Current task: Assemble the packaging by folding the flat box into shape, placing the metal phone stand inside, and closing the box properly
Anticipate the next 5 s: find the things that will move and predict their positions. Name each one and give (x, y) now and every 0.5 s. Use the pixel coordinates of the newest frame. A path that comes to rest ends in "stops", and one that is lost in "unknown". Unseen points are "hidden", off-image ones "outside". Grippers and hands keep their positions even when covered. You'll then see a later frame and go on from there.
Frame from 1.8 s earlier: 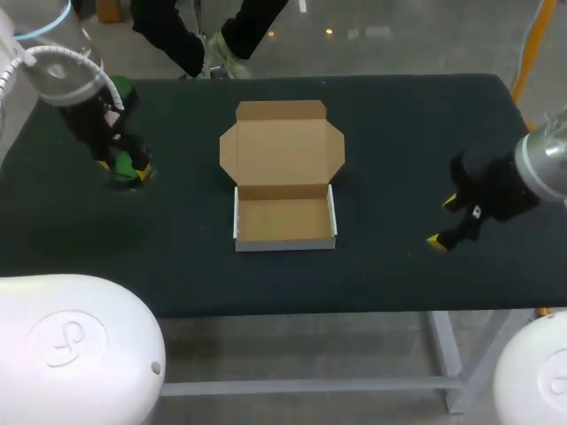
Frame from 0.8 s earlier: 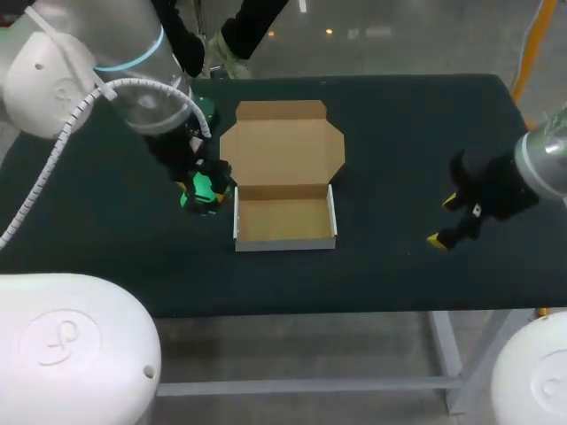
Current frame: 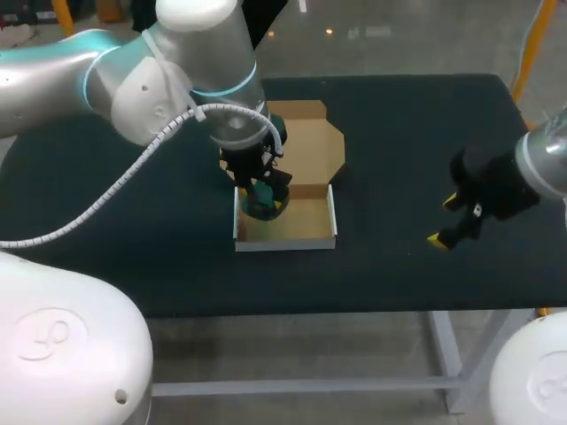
dark metal phone stand: (264, 200) (280, 205) (281, 211) (282, 216) stops
robot's left gripper: (263, 194) (280, 199) (281, 205) (282, 210) (283, 214) (282, 208) (286, 207) (286, 210) (284, 210) (275, 215) (279, 224)

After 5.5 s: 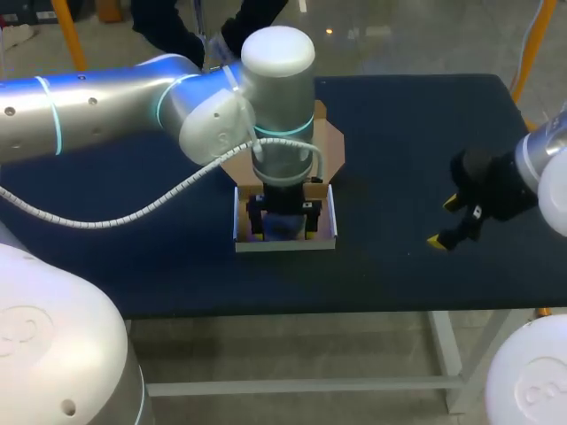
dark metal phone stand: (283, 219) (283, 225) (283, 232) (284, 240) stops
cardboard box: (283, 175) (281, 183) (280, 190) (282, 198) stops
robot's left gripper: (283, 233) (283, 243) (282, 256) (283, 267) (286, 269) (287, 252) (261, 235) (227, 215) (205, 200) (199, 195) (199, 194)
robot's right gripper: (445, 222) (445, 222) (445, 222) (445, 222) (446, 222) (446, 222) (445, 222) (445, 222) (442, 220) (434, 202) (425, 185)

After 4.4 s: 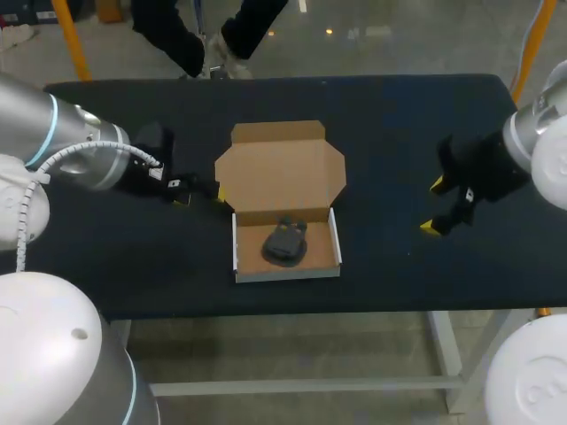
robot's left gripper: (200, 196) (199, 194) (189, 189) (181, 183) (193, 179) (203, 173) (215, 172) (229, 173) (234, 173) (238, 170) (240, 169)
robot's right gripper: (435, 206) (428, 187) (415, 176) (402, 162) (386, 150) (374, 144) (365, 141) stops

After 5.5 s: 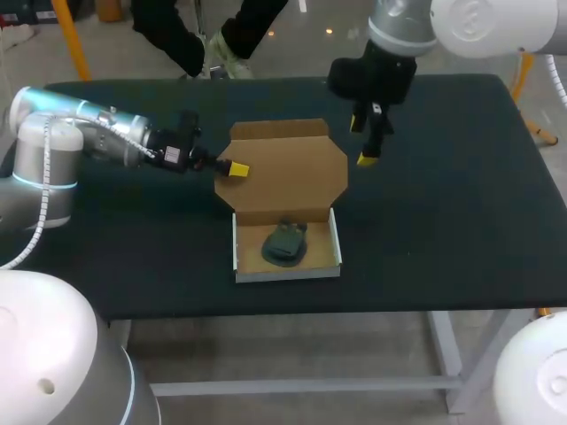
cardboard box: (283, 200) (283, 201) (283, 201) (283, 202) (283, 205) (284, 209) (285, 213) (286, 218) stops
robot's left gripper: (241, 169) (241, 170) (241, 170) (241, 170) (240, 174) (241, 177) (241, 182) stops
robot's right gripper: (361, 142) (361, 141) (362, 139) (351, 136) (343, 136) (340, 134) (335, 130) (333, 130) (331, 128) (322, 126) (304, 124)

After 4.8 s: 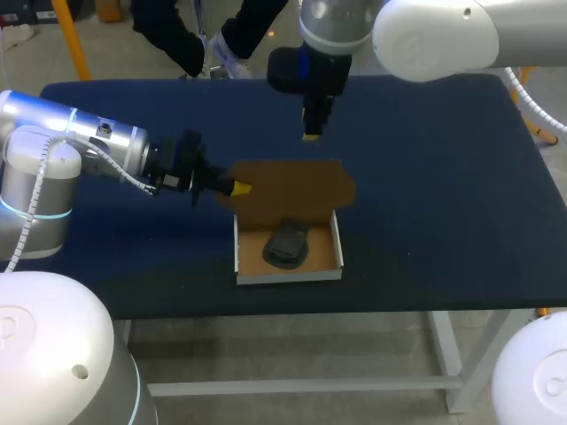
robot's right gripper: (310, 124) (297, 127) (290, 139) (289, 143) (289, 151) (287, 159) (286, 161) (285, 162) (283, 164) (281, 160) (290, 143)

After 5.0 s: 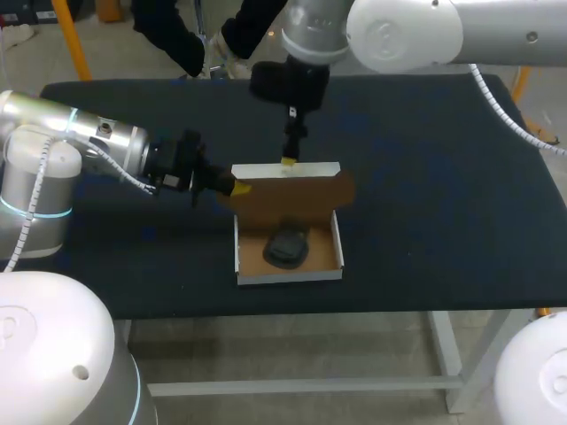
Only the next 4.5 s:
cardboard box: (287, 222) (287, 222) (286, 222) (285, 222) (284, 224) (285, 230) (288, 235) (289, 239) (288, 241) (288, 244)
robot's left gripper: (243, 185) (243, 185) (243, 185) (244, 184) (241, 189) (241, 197) (243, 204) (243, 206) (242, 210) (241, 215)
robot's right gripper: (290, 143) (305, 134) (304, 135) (317, 134) (320, 135) (329, 141) (339, 149) (339, 152) (348, 160) (352, 164)

